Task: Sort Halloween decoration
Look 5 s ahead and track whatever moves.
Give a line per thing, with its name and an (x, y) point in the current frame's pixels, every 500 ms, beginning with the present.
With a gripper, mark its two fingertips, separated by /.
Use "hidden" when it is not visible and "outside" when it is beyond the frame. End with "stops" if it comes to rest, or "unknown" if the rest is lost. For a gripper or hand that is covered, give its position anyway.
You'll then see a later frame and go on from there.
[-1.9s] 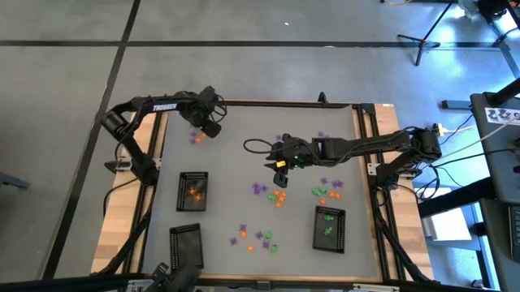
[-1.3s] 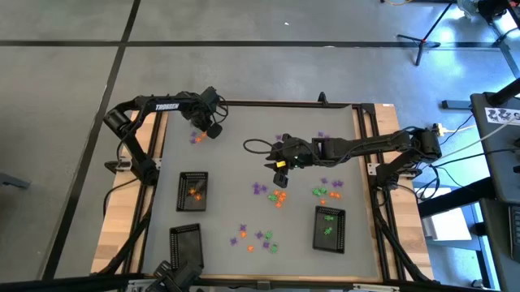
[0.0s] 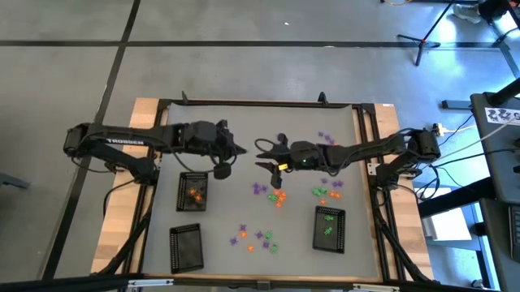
green toy skeleton: hidden hidden hidden (249, 162) (249, 163) (250, 161) (258, 149) (266, 136) stops
robot's left gripper: (245, 152)/(245, 152) (246, 162)/(246, 162) (247, 163)/(247, 163) (246, 164)/(246, 164) (246, 165)/(246, 165) (246, 160)/(246, 166) (237, 145)/(239, 156) (233, 146)/(235, 157) (229, 139)/(231, 151) stops
robot's right gripper: (255, 163)/(257, 157) (254, 167)/(254, 160) (249, 171)/(250, 158) (246, 168)/(246, 159) (246, 164)/(246, 163) (246, 163)/(246, 163) (249, 160)/(249, 160) (264, 152)/(264, 152) (269, 136)/(273, 129) stops

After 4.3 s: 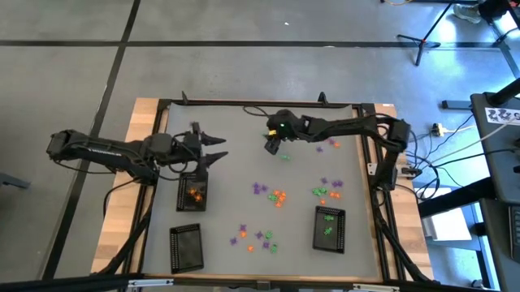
green toy skeleton: (267, 135) (265, 135) (265, 135) hidden hidden (328, 225) hidden (333, 223) stops
green toy skeleton: (285, 157) (285, 157) (285, 157) (285, 157) (285, 157) (285, 157) (285, 157) (285, 157) hidden hidden (331, 183)
robot's right gripper: (264, 136)/(269, 129) (264, 139)/(269, 132) (267, 136)/(268, 135) (275, 137)/(275, 136) (316, 190)/(316, 187) (337, 220)/(337, 214) (319, 194)/(322, 183) (291, 160)/(295, 150) (284, 160)/(287, 151) (291, 157)/(292, 155) (316, 191)/(316, 189)

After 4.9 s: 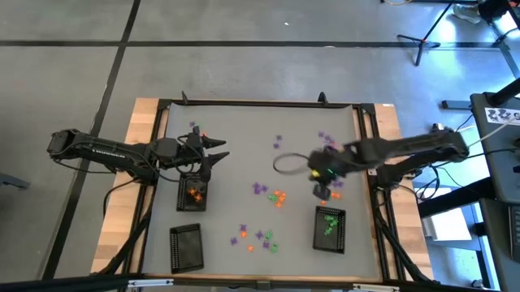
green toy skeleton: (331, 173) (332, 221) (331, 241) stops
robot's left gripper: (226, 143)/(229, 153) (226, 144)/(229, 153) (225, 139)/(228, 148) (225, 139)/(228, 148) (225, 139)/(228, 149) (225, 139)/(228, 149) (225, 140)/(228, 149) (225, 139)/(228, 148) (225, 139)/(228, 148) (224, 140)/(228, 149) (223, 133)/(227, 142)
robot's right gripper: (311, 180)/(311, 179) (328, 220)/(328, 216) (324, 201)/(325, 197) (320, 193)/(321, 190) (315, 189)/(317, 185) (313, 189)/(316, 181) (316, 194)/(319, 186) (318, 188)/(319, 185) (316, 186)/(317, 185) (324, 203)/(324, 203) (333, 225)/(333, 225)

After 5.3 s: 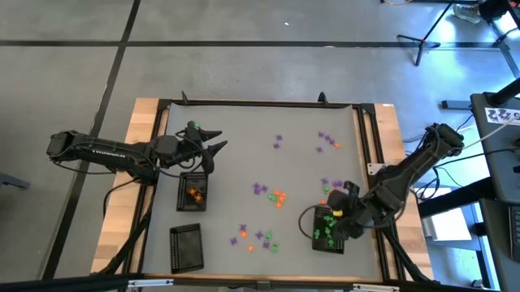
orange toy pumpkin: hidden (203, 135) (203, 135) hidden hidden hidden hidden hidden hidden hidden (194, 193)
robot's left gripper: (223, 133)/(227, 142) (220, 130)/(226, 136) (208, 124)/(213, 129) (202, 129)/(206, 134) (202, 133)/(208, 139) (202, 134)/(206, 138) (202, 138)/(205, 141) (203, 136)/(203, 136) (190, 173)/(190, 173) (193, 172)/(197, 179) (191, 125)/(197, 131)
robot's right gripper: (329, 211)/(329, 211) (312, 192)/(312, 191) (292, 179)/(292, 179) (285, 173)/(285, 172) (285, 173)/(285, 172) (285, 172)/(285, 172) (285, 176)/(285, 175) (287, 176)/(287, 176) (286, 176)/(286, 175) (284, 172)/(284, 172) (283, 171)/(283, 171)

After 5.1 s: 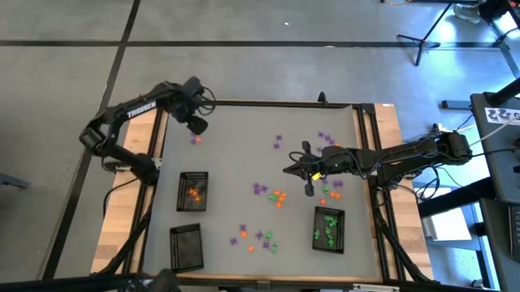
robot's left gripper: (188, 122)/(195, 127) (186, 123)/(192, 129) (189, 123)/(193, 129) (191, 127)/(193, 129) (194, 120)/(194, 120) (205, 117)/(206, 118) (195, 119)/(200, 123) (196, 122)/(202, 126) (198, 126)/(200, 128) (205, 122)/(205, 122) (208, 140)/(208, 140)

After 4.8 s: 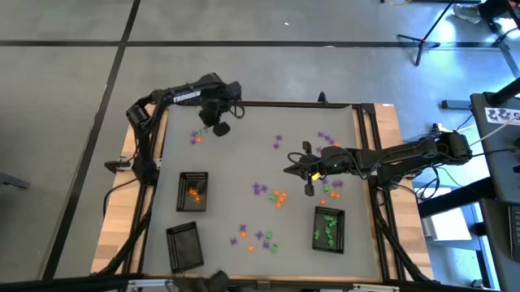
robot's left gripper: (207, 128)/(207, 128) (200, 175)/(200, 175) (190, 235)/(190, 235) (184, 229)/(187, 235) (189, 216)/(191, 223) (194, 214)/(194, 221) (201, 220)/(201, 227) (203, 186)/(204, 193) (203, 134)/(205, 139) (192, 126)/(196, 130) (192, 133)/(196, 137)

